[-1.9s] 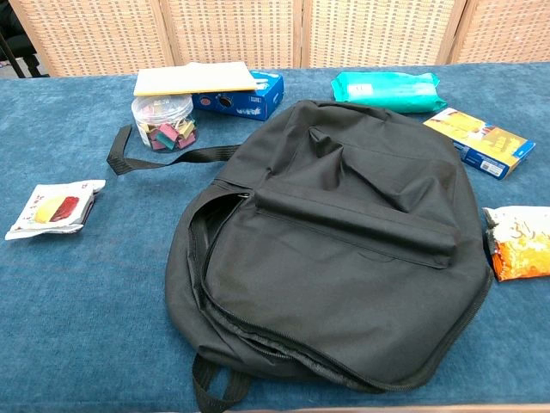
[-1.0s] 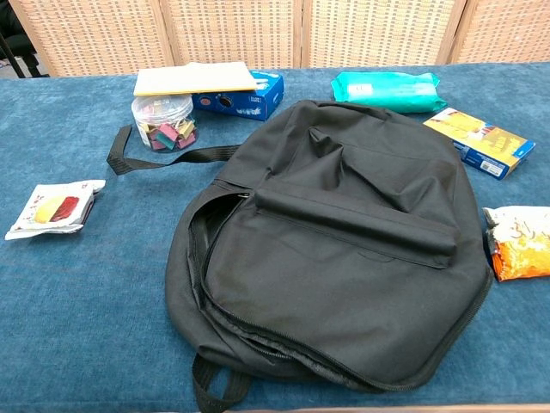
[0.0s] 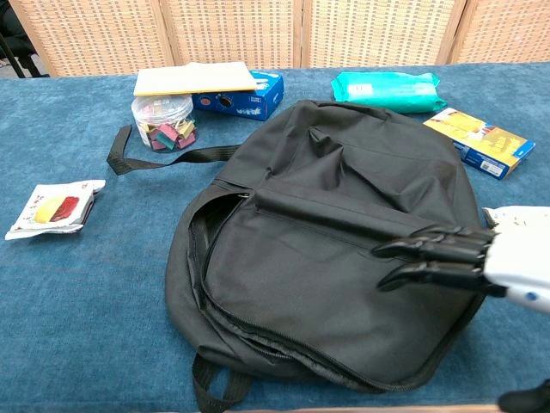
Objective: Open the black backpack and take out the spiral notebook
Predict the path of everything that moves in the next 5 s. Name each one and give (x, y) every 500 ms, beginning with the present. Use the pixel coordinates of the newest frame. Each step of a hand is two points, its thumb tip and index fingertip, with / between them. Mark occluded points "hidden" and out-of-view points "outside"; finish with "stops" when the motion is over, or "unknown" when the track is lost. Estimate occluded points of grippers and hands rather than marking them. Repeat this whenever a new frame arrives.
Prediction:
black backpack: (327, 245) (326, 245) (324, 243) (322, 242) (323, 231) (324, 221) (326, 215) (328, 211) (332, 207) (340, 202) (345, 198)
spiral notebook: hidden hidden hidden (348, 248) (348, 246) (348, 243) (348, 240) (348, 238) (354, 234) (366, 223) (359, 199)
left robot hand: outside outside outside outside outside (86, 244)/(129, 170) (175, 262)/(217, 195) (259, 278)/(298, 213) (307, 281)/(342, 224) (335, 262)/(365, 228) (324, 213)/(350, 193)
right robot hand: (500, 402)/(378, 286) (431, 398)/(339, 311) (377, 334)/(349, 285) (358, 246)/(355, 223) (376, 143)/(381, 123) (399, 94)/(403, 79) (410, 75)/(415, 62) (414, 64)/(422, 54) (420, 57)/(428, 47) (431, 51)/(439, 42) (444, 51)/(453, 42)

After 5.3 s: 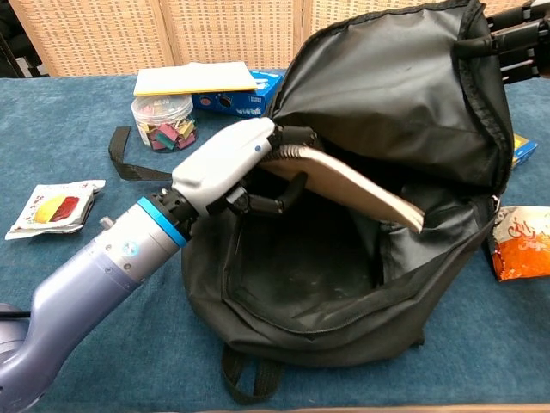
black backpack: (347, 195) (349, 187) (333, 172) (325, 172) (328, 189) (332, 197) (330, 199) (329, 200) (329, 200) (329, 200) (331, 206)
spiral notebook: (335, 179) (320, 123) (284, 47) (268, 35) (256, 28) (187, 6) (70, 46) (30, 95) (44, 131) (49, 139) (49, 139)
left robot hand: (304, 176)/(325, 157) (278, 111)/(279, 88) (226, 0)/(242, 0) (214, 0)/(230, 0) (203, 0)/(218, 0) (163, 0)/(179, 0) outside outside outside outside outside
right robot hand: (455, 49)/(464, 41) (478, 65)/(485, 56) (473, 124)/(477, 112) (459, 148)/(464, 134) (459, 152)/(464, 138) (457, 154)/(462, 141) (450, 164)/(454, 148) (446, 172)/(449, 154) (447, 181)/(448, 134) (529, 140)/(520, 85) outside

